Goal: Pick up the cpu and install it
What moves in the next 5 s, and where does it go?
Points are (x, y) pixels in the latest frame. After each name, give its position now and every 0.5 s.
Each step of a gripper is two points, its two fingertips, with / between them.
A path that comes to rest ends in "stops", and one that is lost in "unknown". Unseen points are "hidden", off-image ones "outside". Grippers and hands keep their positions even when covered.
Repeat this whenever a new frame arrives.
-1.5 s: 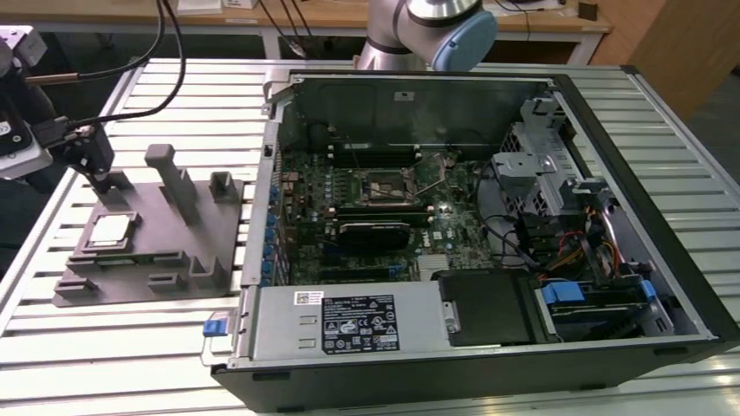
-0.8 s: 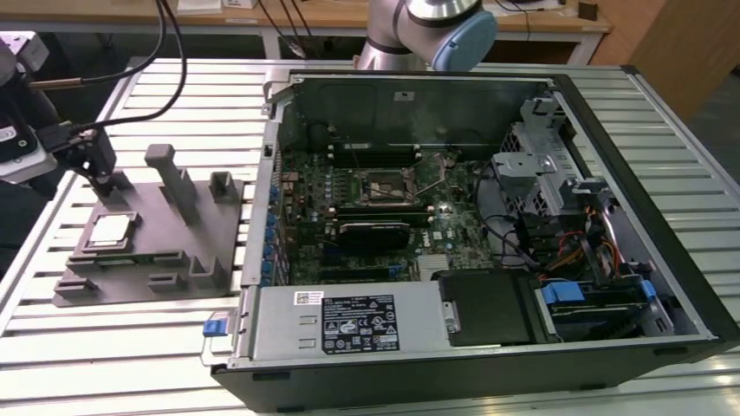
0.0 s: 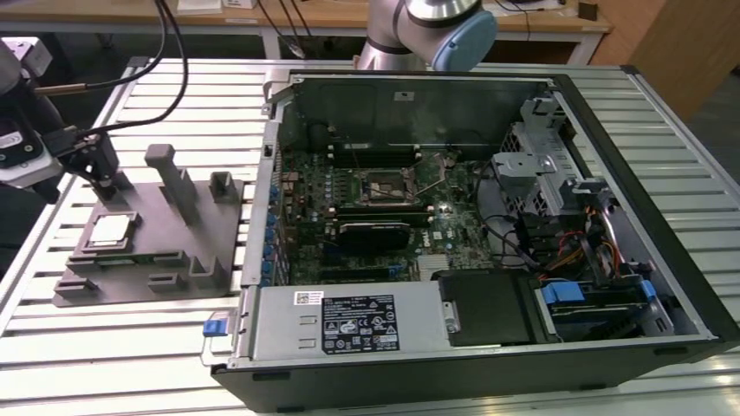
gripper: (115, 203)/(67, 207) (118, 206)/(70, 210) (120, 209)/(73, 213) (123, 213)/(77, 217) (125, 216)/(79, 219) (126, 218)/(81, 222) (129, 221)/(84, 224) (131, 224)/(86, 228) (133, 227)/(88, 230) (136, 228)/(88, 232) (139, 230)/(90, 233)

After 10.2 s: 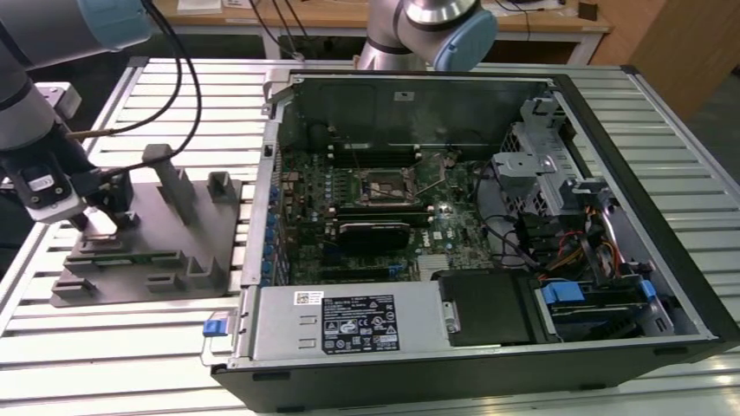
silver square CPU: (102, 222) (99, 219) (96, 216) (95, 214) (93, 212) (91, 209) (88, 206) (85, 203) (83, 199) (80, 195) (77, 192)
gripper: (128, 231)/(95, 232) (126, 228)/(93, 229) (125, 226)/(91, 228) (123, 225)/(90, 227) (122, 223)/(88, 225) (120, 220)/(86, 221) (117, 216)/(83, 218) (115, 212)/(80, 214) (112, 208)/(77, 210) (110, 205)/(74, 207) (108, 201)/(72, 203)

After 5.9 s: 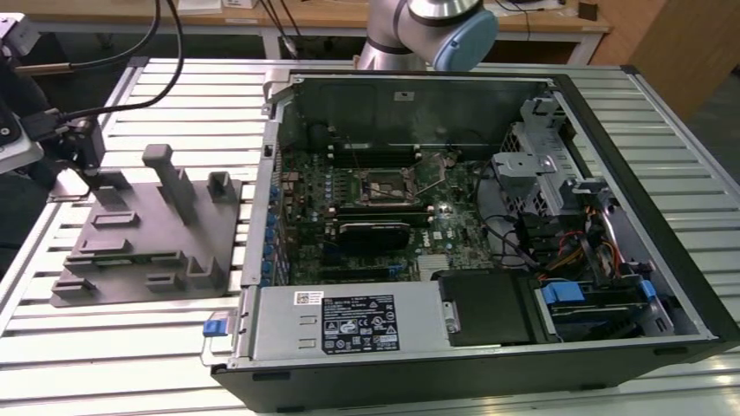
silver square CPU: (72, 185) (62, 174) (55, 166) (50, 159) (44, 153) (38, 146) (32, 139) (26, 131) (21, 123) (21, 119) (26, 117)
gripper: (102, 193)/(66, 195) (95, 183)/(57, 185) (90, 176)/(51, 178) (85, 170)/(46, 172) (81, 164)/(40, 166) (76, 158)/(35, 159) (71, 151)/(29, 153) (66, 144)/(23, 146) (61, 137)/(17, 138) (56, 131)/(12, 132) (61, 129)/(16, 130)

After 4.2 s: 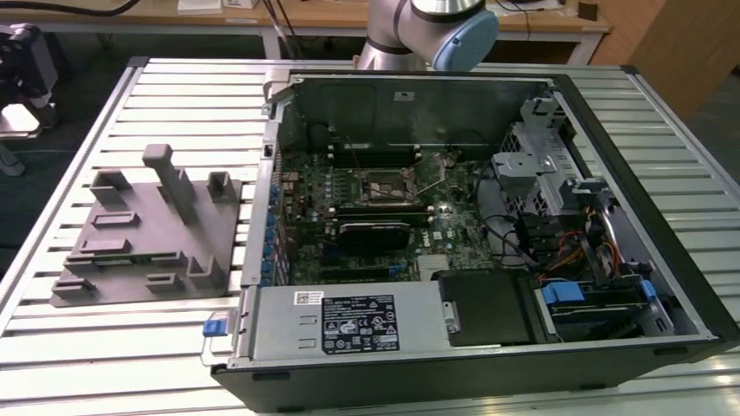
silver square CPU: (18, 120) (23, 118) (28, 116) (33, 114) (40, 113) (49, 113) (58, 112) (68, 112) (77, 111) (87, 111) (97, 110)
gripper: (58, 134)/(14, 135) (57, 130)/(13, 131) (63, 129)/(19, 130) (72, 128)/(28, 129) (80, 127)/(36, 128) (89, 126)/(45, 128) (97, 126)/(53, 127) (104, 125)/(61, 127) (113, 125)/(70, 126) (122, 124)/(79, 125) (131, 124)/(88, 125)

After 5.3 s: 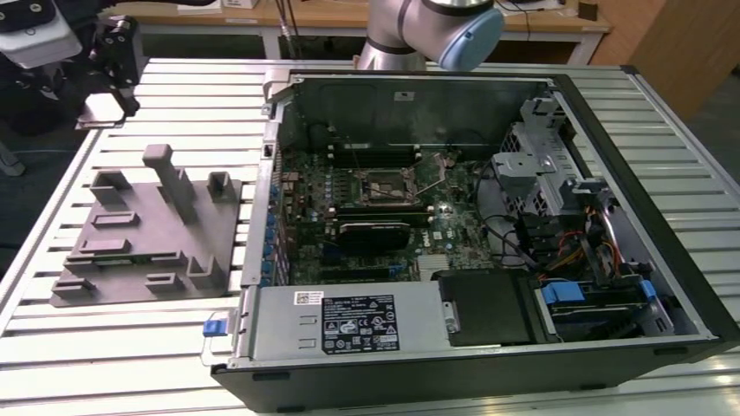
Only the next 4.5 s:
silver square CPU: (103, 110) (111, 109) (119, 109) (130, 109) (143, 109) (157, 109) (170, 109) (184, 109) (191, 113) (197, 117)
gripper: (137, 123)/(94, 124) (145, 123)/(103, 124) (151, 122)/(108, 124) (161, 122)/(119, 123) (173, 122)/(131, 123) (187, 121)/(146, 122) (201, 121)/(160, 122) (213, 121)/(172, 122) (219, 128)/(178, 129) (226, 133)/(184, 134)

